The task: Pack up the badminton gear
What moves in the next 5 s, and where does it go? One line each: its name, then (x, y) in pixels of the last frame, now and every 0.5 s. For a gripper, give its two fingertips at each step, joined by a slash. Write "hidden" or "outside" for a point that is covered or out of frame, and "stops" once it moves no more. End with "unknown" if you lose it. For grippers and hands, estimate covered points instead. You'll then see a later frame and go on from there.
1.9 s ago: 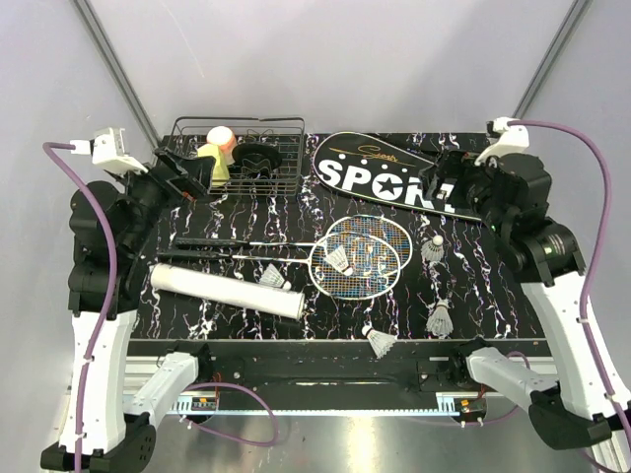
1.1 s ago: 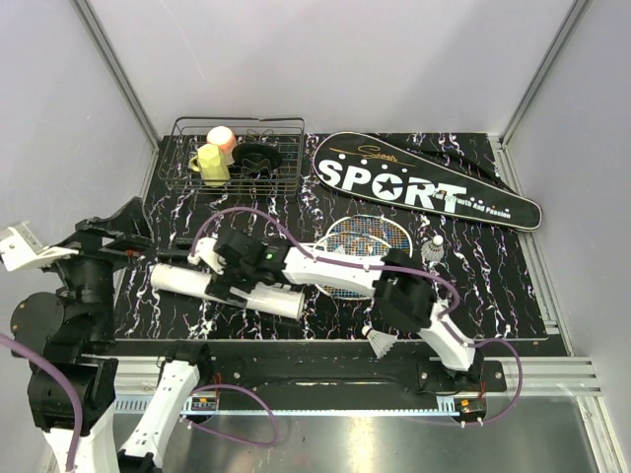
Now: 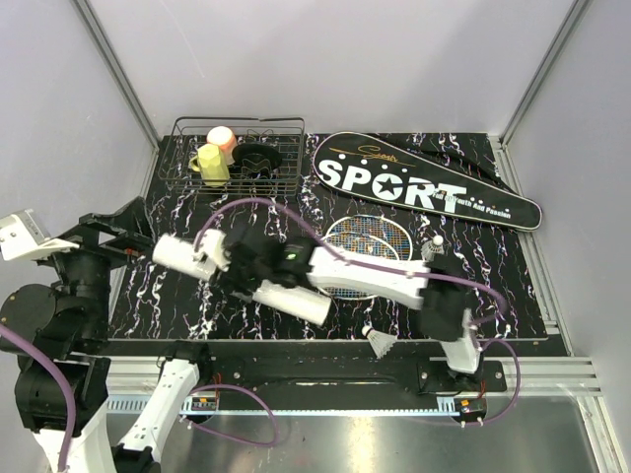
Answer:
white shuttlecock tube: (242, 280) (319, 204) (342, 195) (348, 196) (338, 201) (325, 210) (318, 224) (317, 227) (312, 221) (293, 229) (271, 251)
clear round tube lid: (158, 248) (294, 104) (324, 88) (334, 91) (330, 95) (331, 107) (332, 123) (338, 127) (345, 124) (332, 144) (322, 186)
left gripper: (141, 197)/(154, 242) (239, 180)/(220, 213) (306, 210)/(285, 233) (320, 217)/(298, 246) (320, 208)/(329, 235) (315, 214)/(340, 238) (309, 226)/(332, 247) (310, 215)/(335, 234) (308, 204)/(332, 223) (290, 217)/(313, 237) (266, 249)/(287, 267)
right gripper: (240, 265)/(230, 293) (303, 204)/(321, 194) (328, 189)/(344, 183) (335, 189)/(350, 183) (327, 190)/(343, 185) (324, 195)/(340, 188) (318, 202)/(336, 192) (314, 201)/(333, 191) (320, 199)/(337, 190) (330, 201)/(343, 192) (341, 202)/(348, 192)

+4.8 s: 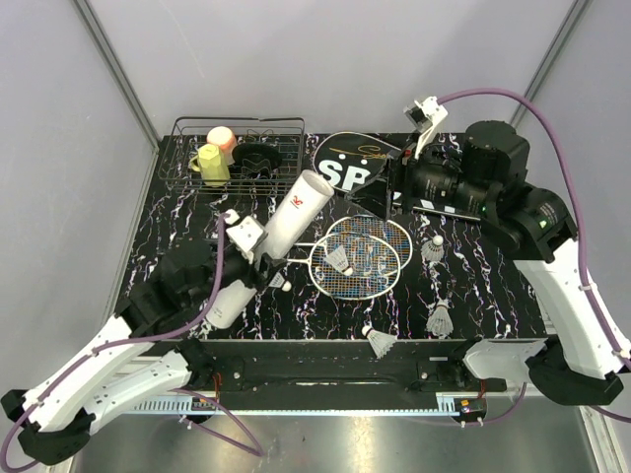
white shuttlecock tube: (269, 249) (275, 255) (277, 258) (277, 253) (238, 236) (199, 219) (191, 214) (191, 214) (191, 215) (193, 217) (226, 232)
clear round tube lid: (317, 182) (331, 194) (335, 201) (359, 190) hidden hidden (307, 313) stops
white shuttlecock: (339, 261) (339, 261) (339, 261) (339, 261) (339, 261) (339, 261) (339, 261) (339, 261) (339, 261) (336, 260) (338, 227)
left gripper: (264, 246)/(286, 264) (268, 253)/(289, 272) (270, 255)/(292, 275) (271, 251)/(293, 270) (233, 240)/(259, 247) (195, 228)/(224, 223) (187, 224)/(217, 216) (185, 225)/(218, 216) (182, 226)/(218, 217) (184, 226)/(220, 218) (216, 237)/(247, 239)
right gripper: (347, 198)/(353, 189) (329, 211)/(337, 198) (327, 213)/(336, 201) (354, 190)/(359, 185) (330, 246)/(339, 244) (305, 304)/(317, 306) (308, 263)/(321, 263) (316, 239)/(332, 240) (321, 245)/(342, 247) (327, 249)/(341, 250) (334, 214)/(343, 213)

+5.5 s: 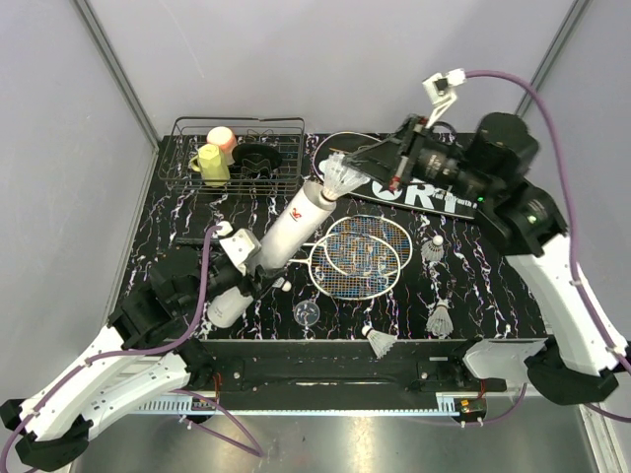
white shuttlecock tube: (273, 253) (250, 243) (227, 233) (162, 221) (154, 226) (151, 230) (154, 230) (208, 236) (268, 248) (287, 253) (290, 254)
white shuttlecock: (341, 177) (294, 162) (246, 147) (131, 129) (122, 134) (118, 138) (122, 137) hidden hidden hidden hidden
white shuttlecock: (274, 279) (274, 279) (274, 279) (274, 279) (275, 280) (278, 281) (272, 279) (323, 226) (372, 180) (355, 188) hidden
left gripper: (261, 251)/(286, 270) (238, 248)/(267, 256) (216, 244)/(248, 242) (152, 240)/(191, 222) (144, 246)/(185, 226) (141, 250)/(181, 229) (143, 249)/(184, 228) (196, 247)/(231, 242) (256, 248)/(284, 263) (271, 252)/(299, 271) (273, 254)/(302, 273)
right gripper: (342, 162)/(348, 158) (339, 170)/(350, 174) (336, 178)/(352, 190) (273, 230)/(289, 233) (260, 257)/(279, 258) (255, 273)/(275, 273) (258, 270)/(270, 271) (324, 216)/(331, 214) (384, 166)/(388, 162) (364, 172)/(369, 168) (337, 193)/(343, 188)

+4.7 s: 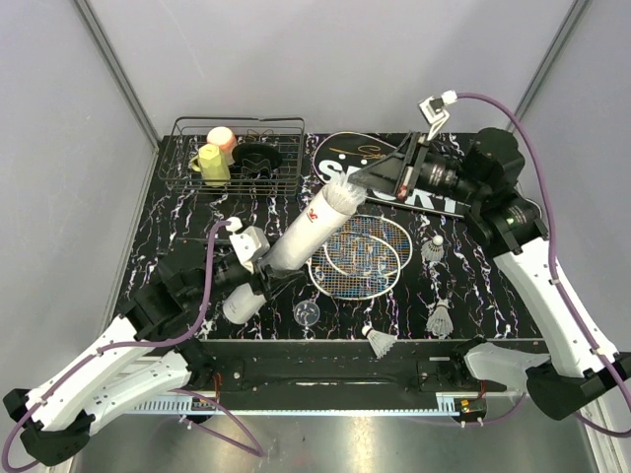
white shuttlecock tube: (292, 253) (288, 254) (278, 250) (229, 229) (223, 225) (230, 226) (237, 228) (269, 261) (276, 275) stops
white shuttlecock: (379, 341) (379, 341) (379, 341) (379, 341) (378, 324) (376, 303) (375, 282) (377, 225) (368, 242) hidden hidden
left gripper: (273, 253)/(302, 273) (273, 254)/(302, 274) (264, 248)/(292, 266) (219, 235)/(248, 236) (214, 233)/(242, 232) (220, 234)/(248, 237) (226, 235)/(254, 242) (259, 255)/(281, 276) (269, 265)/(288, 291) stops
right gripper: (348, 179)/(353, 175) (328, 206)/(333, 200) (347, 203)/(353, 199) (370, 262)/(382, 264) (373, 277)/(385, 278) (371, 279)/(380, 277) (369, 282)/(375, 276) (376, 230)/(382, 223) (366, 247)/(372, 240) (325, 255)/(331, 247) (303, 250)/(308, 243)

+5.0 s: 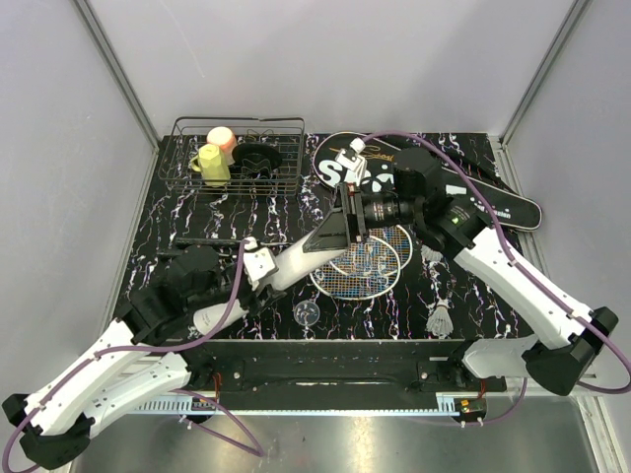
white shuttlecock tube: (273, 279) (266, 270) (253, 249) (232, 237) (226, 235) (227, 236) (245, 244) (273, 260) (285, 275) (285, 279) (276, 274)
white shuttlecock: (440, 319) (440, 319) (440, 319) hidden (440, 319) hidden hidden (384, 240) (362, 236) hidden hidden
left gripper: (267, 268)/(287, 293) (262, 259)/(282, 278) (248, 243)/(269, 256) (224, 240)/(249, 247) (217, 240)/(243, 244) (218, 239)/(245, 242) (234, 245)/(260, 253) (261, 256)/(284, 276) (276, 268)/(297, 292) (278, 272)/(300, 296) (271, 267)/(294, 290)
right gripper: (303, 250)/(308, 243) (308, 234)/(320, 236) (356, 236)/(381, 254) (410, 304)/(431, 319) (428, 323)/(448, 336) (428, 319)/(442, 326) (411, 288)/(419, 288) (382, 249)/(388, 242) (362, 248)/(368, 240) (330, 256)/(336, 247) (312, 249)/(317, 242)

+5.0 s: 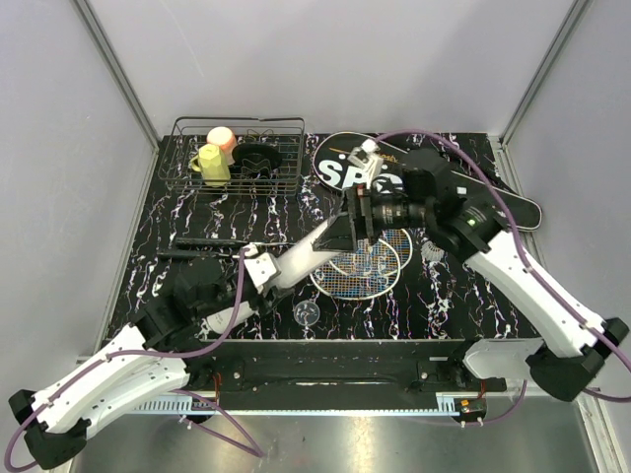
white shuttlecock tube: (276, 274) (273, 273) (274, 267) (271, 262) (266, 258) stops
white shuttlecock: (433, 248) (433, 248) (433, 248) (431, 248) (428, 247) (420, 241) (371, 247) (375, 250) (394, 240) stops
left gripper: (271, 267)/(294, 290) (269, 265)/(290, 286) (266, 260)/(288, 280) (261, 258)/(284, 275) (255, 256)/(278, 272) (252, 254)/(276, 269) (256, 253)/(279, 270) stops
right gripper: (313, 249)/(317, 241) (299, 251)/(304, 243) (337, 223)/(354, 238) (372, 222)/(389, 237) (402, 230)/(416, 238) (422, 232)/(431, 235) (377, 236)/(386, 243) (379, 240)/(395, 248) (387, 243)/(406, 246) (379, 225)/(402, 226) (387, 229)/(407, 229)

